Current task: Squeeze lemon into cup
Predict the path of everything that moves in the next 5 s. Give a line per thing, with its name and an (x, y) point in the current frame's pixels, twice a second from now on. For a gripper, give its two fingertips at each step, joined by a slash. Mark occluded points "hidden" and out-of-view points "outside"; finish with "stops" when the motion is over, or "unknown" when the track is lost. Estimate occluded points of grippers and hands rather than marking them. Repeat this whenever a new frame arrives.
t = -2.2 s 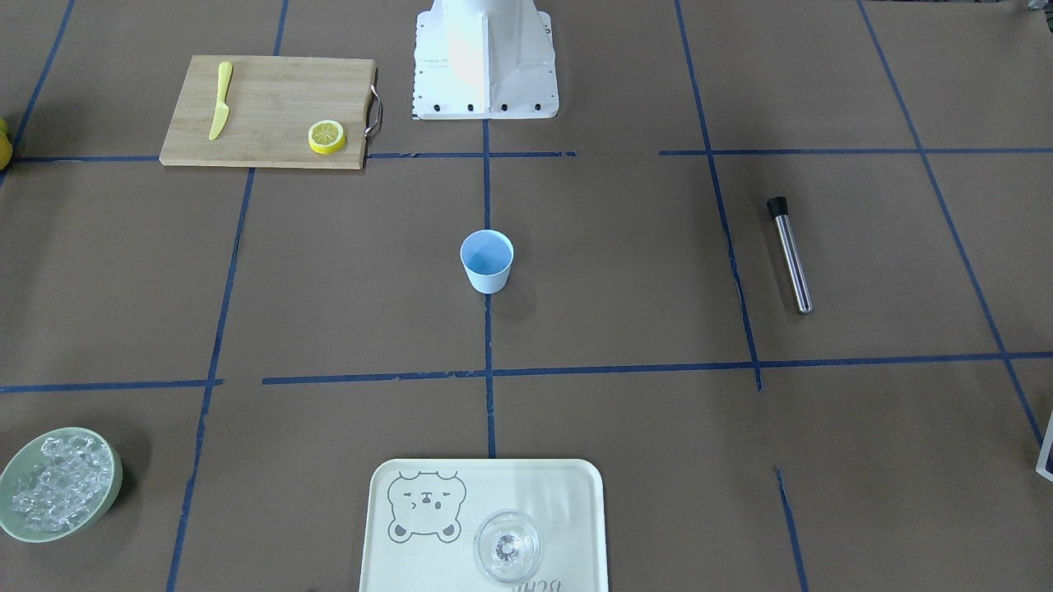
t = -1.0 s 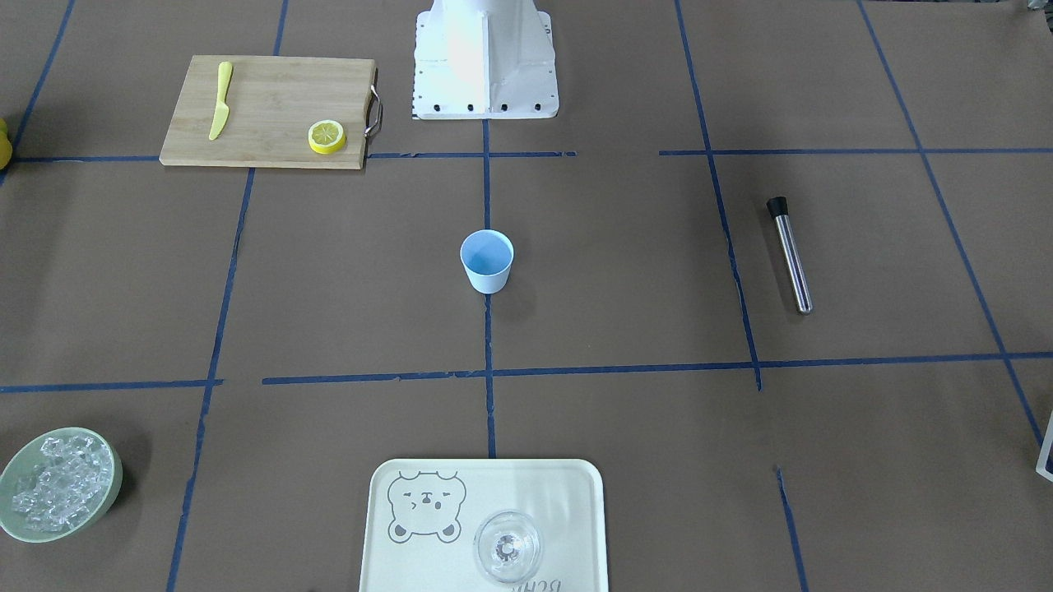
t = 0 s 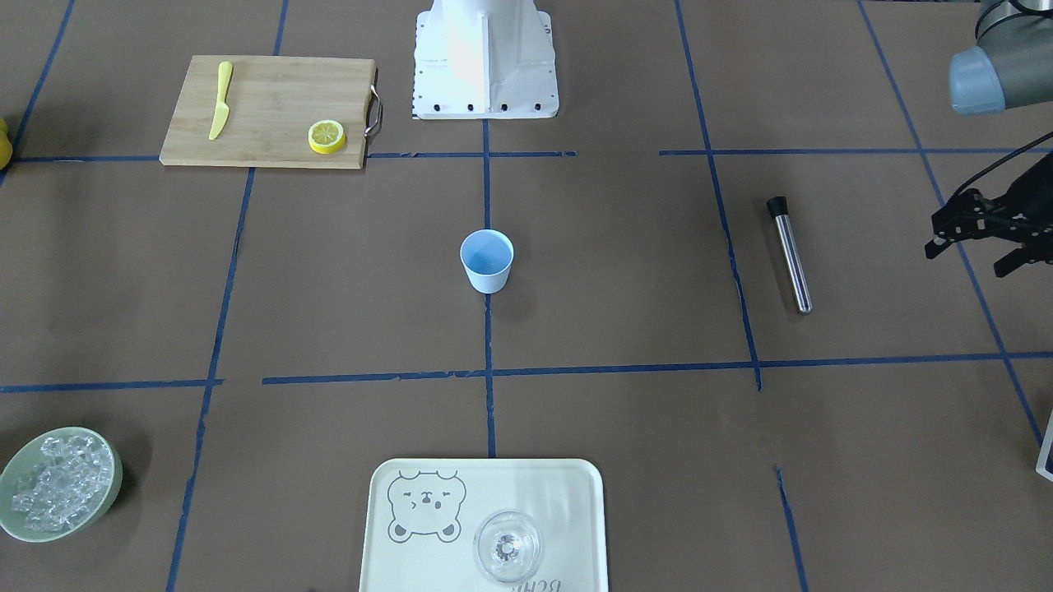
robot's left gripper: (998, 273)/(933, 255) (952, 278)/(890, 264) (925, 285)/(864, 279) (914, 286)/(853, 281) stops
robot's right gripper: outside (94, 187)/(32, 186) (230, 161)/(173, 157) (317, 134)/(265, 135) (337, 140)/(286, 141) (345, 131)/(294, 133) (347, 129)/(297, 131) (350, 131)/(300, 133) (348, 135)/(298, 137) stops

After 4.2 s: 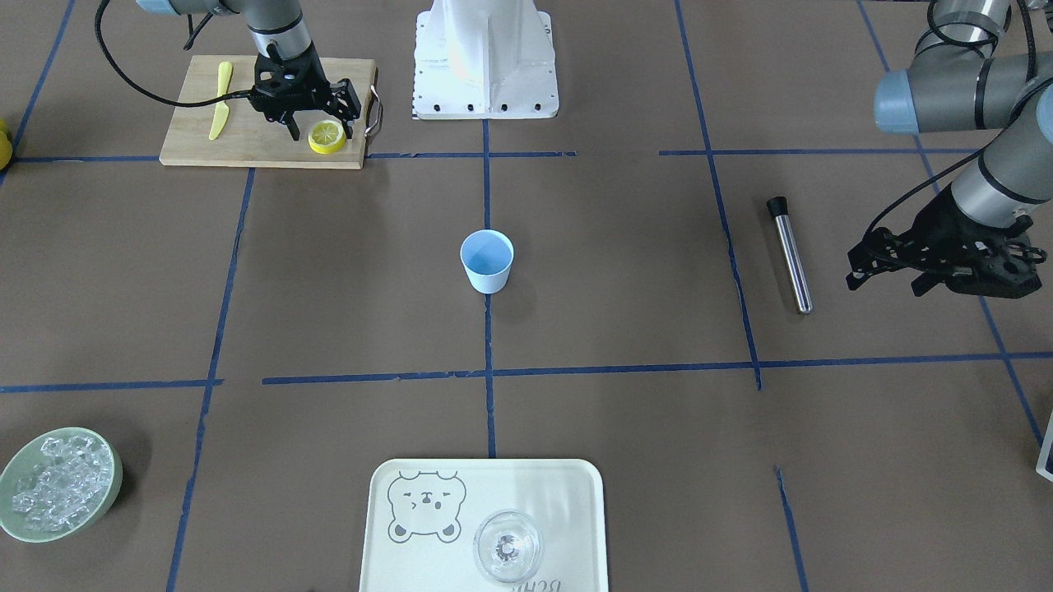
lemon slice: (327, 135) (325, 134) (324, 132) (322, 130) (322, 126) (321, 123) (361, 143) (418, 173) (474, 202) (485, 225) (491, 245)
lemon slice: (327, 138) (326, 137) (325, 137) (335, 138) (358, 140) (380, 142) stops
robot's right gripper: (347, 136)/(298, 138) (345, 138)/(301, 139) (341, 139)/(307, 140) (341, 138)/(310, 139) (339, 137)/(312, 138) (338, 137)/(310, 138) (385, 139)/(355, 137) (453, 179)/(421, 177) (496, 223)/(464, 220) (509, 247)/(477, 243) (508, 253)/(475, 249)

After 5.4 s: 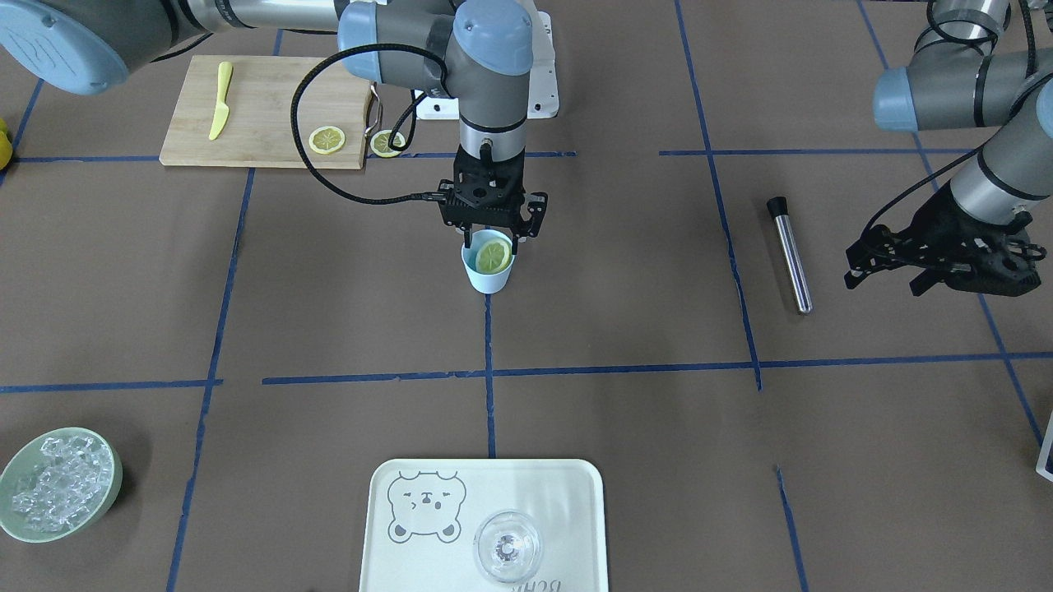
steel muddler with black tip: (790, 255) (790, 255) (790, 255) (790, 255) (790, 255) (790, 255) (790, 255) (799, 263) (815, 277) (826, 292) (795, 317)
robot's left gripper: (910, 292)/(849, 284) (910, 293)/(848, 285) (894, 294)/(835, 288) (845, 281)/(790, 277) (826, 275)/(774, 273) (828, 277)/(776, 276) (825, 278)/(776, 277) (804, 280)/(788, 279) (812, 281)/(795, 280) (845, 317)/(825, 316) (810, 335)/(787, 331)
robot's right gripper: (510, 251)/(471, 246) (519, 247)/(461, 239) (466, 255)/(401, 249) (318, 267)/(243, 269) (180, 277)/(97, 287) (126, 277)/(40, 289) (118, 276)/(31, 288) (115, 275)/(28, 287) (69, 271)/outside outside outside

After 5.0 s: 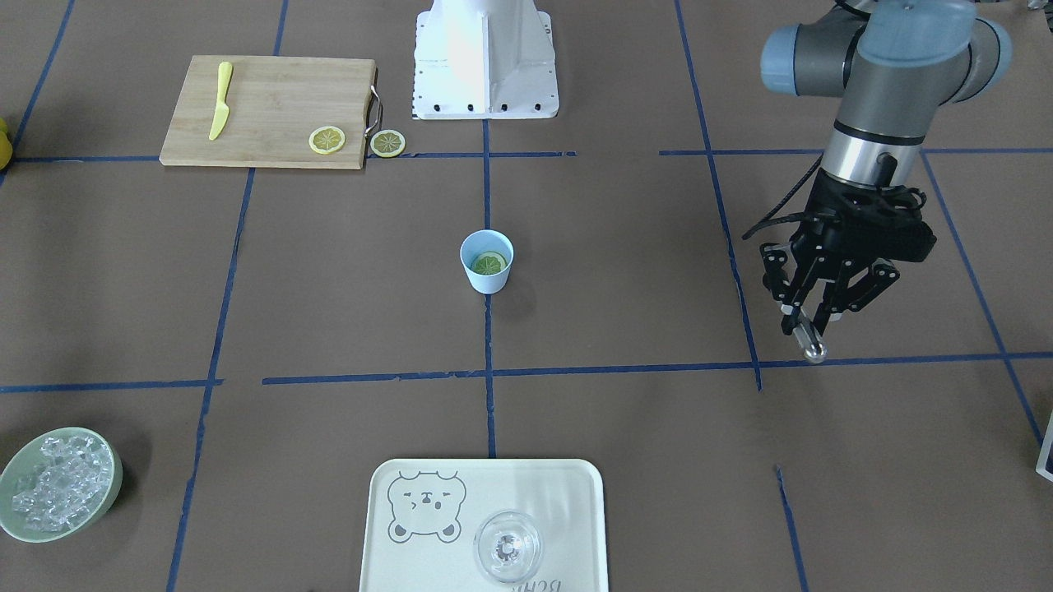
steel muddler with black tip: (795, 317) (747, 297) (681, 245) (613, 190) (550, 141) (528, 140) (509, 142) (506, 163) (502, 185) (498, 205) (495, 218)
robot's left gripper: (810, 335)/(787, 331) (764, 315)/(740, 306) (711, 267)/(686, 253) (641, 205)/(616, 191) (567, 129)/(544, 116) (537, 118)/(514, 109) (518, 131)/(496, 124) (512, 153)/(489, 147) (510, 182)/(488, 176) (509, 195)/(486, 190) (506, 210)/(485, 205)

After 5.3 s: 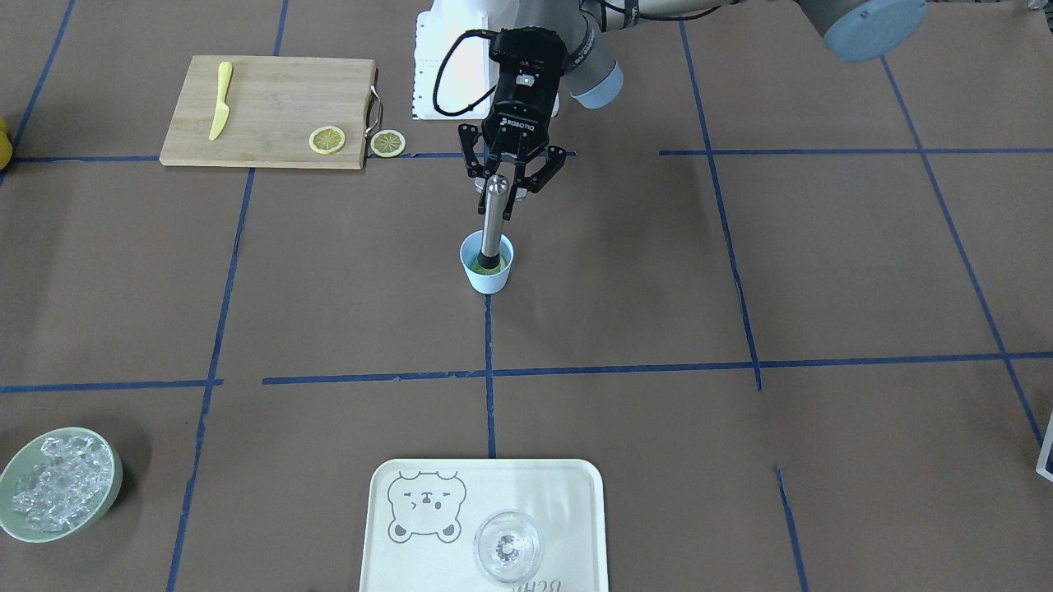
steel muddler with black tip: (494, 225) (494, 234) (493, 238) (492, 242) (491, 245) (487, 243) (485, 243) (483, 238) (474, 174) (499, 141) (576, 158)
robot's left gripper: (502, 215)/(481, 210) (501, 224)/(480, 219) (502, 232)/(482, 228) (501, 235)/(481, 230) (498, 235)/(478, 231) (493, 234)/(473, 229) (493, 237)/(474, 233) (489, 228)/(469, 223) (474, 179)/(453, 172) (489, 110)/(467, 99) (566, 146)/(547, 135)

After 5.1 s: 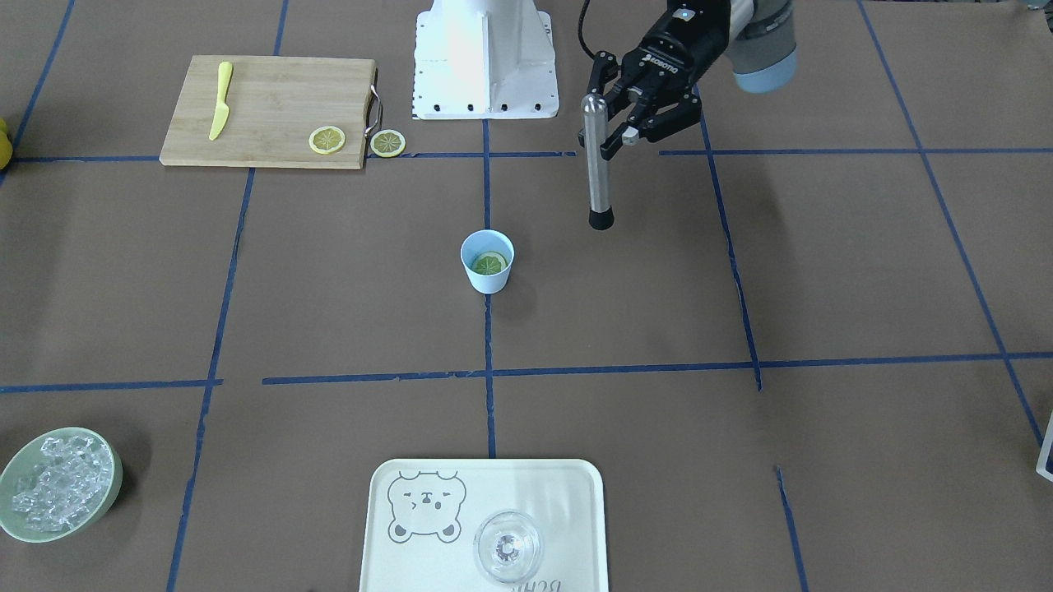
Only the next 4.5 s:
steel muddler with black tip: (597, 163) (666, 168) (731, 173) (742, 188) (754, 202) (769, 217) (789, 230) (808, 244) (807, 250) (806, 253)
robot's left gripper: (597, 151)/(578, 140) (677, 149)/(659, 137) (737, 177)/(720, 163) (791, 201)/(774, 191) (776, 223)/(760, 216) (763, 239)/(746, 235) (802, 258)/(785, 257) (817, 269)/(801, 269) (819, 273)/(802, 274) (823, 279)/(793, 279)

